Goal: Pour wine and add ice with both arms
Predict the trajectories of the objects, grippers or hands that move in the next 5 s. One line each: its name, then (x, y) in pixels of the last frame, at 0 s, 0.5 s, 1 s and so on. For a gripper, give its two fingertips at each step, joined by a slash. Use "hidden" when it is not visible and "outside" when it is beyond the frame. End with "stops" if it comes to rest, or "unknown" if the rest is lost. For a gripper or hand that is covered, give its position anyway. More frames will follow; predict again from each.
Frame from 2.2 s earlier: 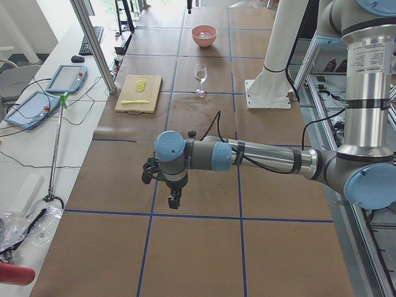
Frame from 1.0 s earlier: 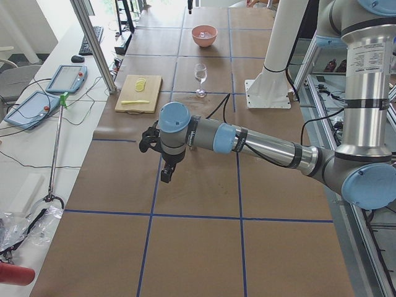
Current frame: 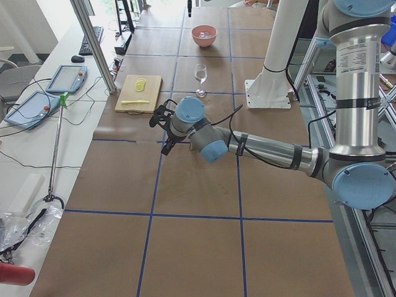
robot's left gripper: (167, 150)/(177, 134) (185, 142)/(192, 126) (195, 143)/(201, 127) (198, 139)/(203, 123) (204, 141)/(208, 125) (202, 145)/(206, 131) (197, 146)/(200, 133) (190, 149)/(192, 136) (188, 147)/(191, 134) stops

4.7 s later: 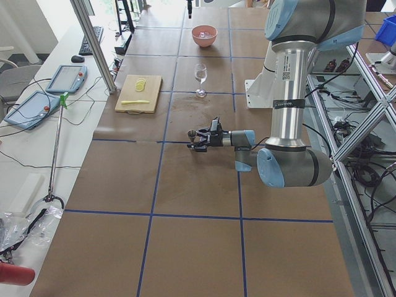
steel jigger: (192, 140) (192, 140) (192, 140) (191, 136) (190, 129) (186, 111) (184, 96) (184, 83) (185, 71) (188, 67) (191, 66)
robot's left gripper: (187, 146)/(190, 135) (188, 144)/(190, 136) (188, 145)/(190, 138) (188, 143)/(190, 139) (187, 133)/(188, 130) (182, 115)/(184, 112) (181, 95)/(182, 94) (181, 80)/(182, 78) (181, 73)/(183, 73) (186, 73)/(188, 73) (190, 70)/(192, 71)

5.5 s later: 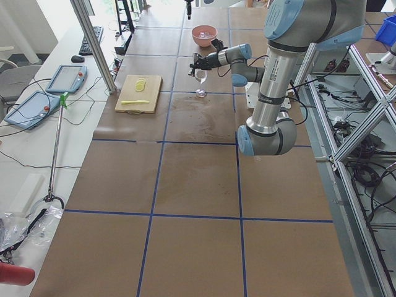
steel jigger: (194, 65) (195, 65) (195, 66) (196, 66) (196, 65) (195, 65) (194, 74) (192, 90) (191, 107) (191, 121) (191, 135)
robot's left gripper: (190, 67)/(192, 69) (189, 68)/(191, 70) (190, 70)/(192, 72) (191, 70)/(192, 72) (191, 70)/(192, 73) (191, 66)/(192, 69) (190, 70)/(191, 72) (189, 89)/(191, 89) (187, 109)/(188, 108) (186, 129)/(188, 127) (187, 138)/(188, 136)

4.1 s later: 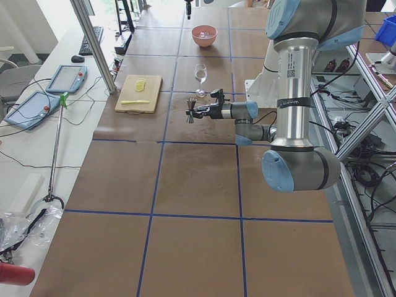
steel jigger: (191, 111) (191, 124) (191, 138) (190, 143) (190, 147) (190, 149) (190, 150) (190, 152) stops
robot's left gripper: (186, 113)/(188, 112) (186, 132)/(188, 131) (187, 140)/(188, 138) (188, 149)/(189, 146) (188, 153)/(189, 150) (188, 152)/(188, 149) (187, 154)/(188, 151) (187, 156)/(187, 153) stops

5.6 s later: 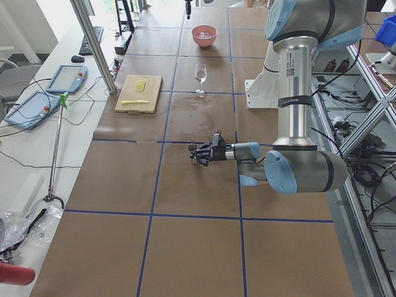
robot's left gripper: (190, 157)/(191, 153) (190, 157)/(191, 152) (191, 160)/(194, 149) (196, 163)/(201, 150) (207, 175)/(215, 163) (216, 192)/(224, 179) (213, 204)/(222, 188) (195, 208)/(202, 190) (189, 206)/(195, 188) stops
robot's right gripper: (189, 21)/(188, 16) (189, 21)/(188, 16) (189, 21)/(188, 16) (189, 21)/(188, 17) (190, 24)/(190, 20) (197, 28)/(196, 23) (202, 34)/(203, 28) (204, 35)/(205, 29) (203, 38)/(205, 32) (204, 39)/(205, 35) (202, 36)/(203, 35)

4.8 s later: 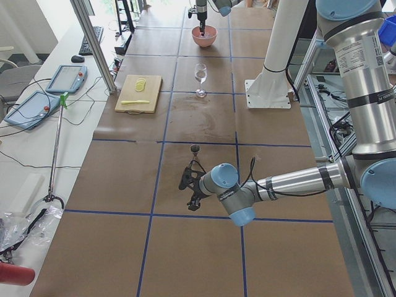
clear ice cube: (203, 35) (198, 30) (197, 35) (199, 46) (203, 55) (205, 62) (202, 66) (201, 70) (201, 73) stops
robot's left gripper: (189, 204)/(195, 186) (190, 202)/(196, 184) (189, 199)/(194, 180) (173, 197)/(180, 179) (150, 200)/(160, 182) (147, 199)/(157, 180) (149, 200)/(159, 181) (150, 200)/(159, 182) (153, 201)/(162, 182) (154, 200)/(163, 181) (161, 199)/(171, 180)
robot's right gripper: (203, 37)/(204, 36) (200, 32)/(200, 31) (196, 34)/(197, 34) (199, 48)/(200, 47) (206, 58)/(207, 57) (205, 65)/(206, 64) (202, 66)/(204, 65) (200, 66)/(204, 62) (195, 53)/(200, 49) (189, 35)/(191, 29) (184, 25)/(184, 18)

